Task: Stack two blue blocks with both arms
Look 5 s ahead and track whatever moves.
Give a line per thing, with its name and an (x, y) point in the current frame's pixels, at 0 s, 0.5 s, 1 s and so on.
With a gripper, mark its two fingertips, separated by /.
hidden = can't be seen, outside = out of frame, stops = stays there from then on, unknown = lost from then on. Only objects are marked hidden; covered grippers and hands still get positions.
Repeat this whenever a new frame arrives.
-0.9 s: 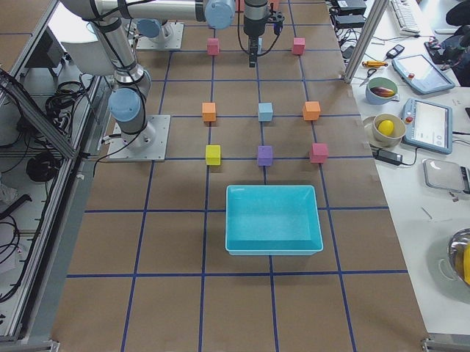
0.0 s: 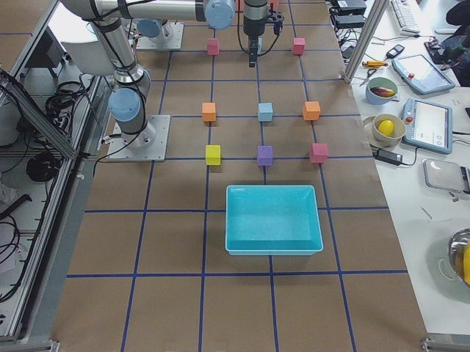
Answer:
light blue block: (265, 111) (265, 111) (265, 111) (265, 111) (265, 111) (274, 101) (283, 89) (285, 83) (284, 79) stops
left gripper: (252, 67)/(252, 63) (257, 80)/(257, 76) (261, 93)/(262, 88) (263, 105)/(263, 99) (264, 117)/(264, 109) (273, 106)/(273, 99) (283, 94)/(283, 88) (285, 87)/(285, 81) (284, 83)/(284, 77) (284, 79)/(284, 74) (286, 77)/(287, 72)
right gripper: outside outside outside outside (254, 46)/(254, 41) (255, 47)/(255, 42) (255, 48)/(255, 43) (258, 45)/(258, 40) (263, 39)/(263, 34) (269, 36)/(269, 31) (278, 40)/(278, 36)

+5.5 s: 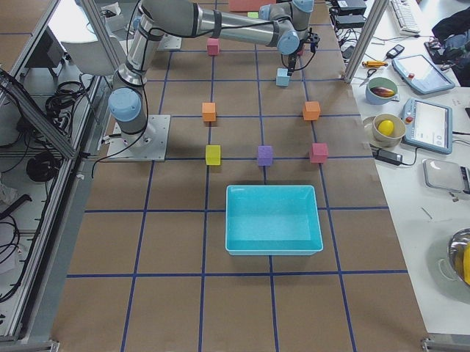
light blue block: hidden (287, 56) (286, 59) (285, 64) stops
left gripper: (289, 76)/(290, 70) (274, 75)/(275, 69) (263, 73)/(264, 68) (256, 70)/(256, 66) (253, 70)/(253, 65) (251, 70)/(252, 66) (249, 70)/(250, 66) (248, 69)/(248, 65) stops
right gripper: (287, 45)/(287, 40) (288, 54)/(288, 49) (288, 62)/(287, 57) (287, 68)/(287, 62) (287, 68)/(287, 61) (288, 66)/(287, 59) (289, 65)/(287, 57) outside outside outside outside

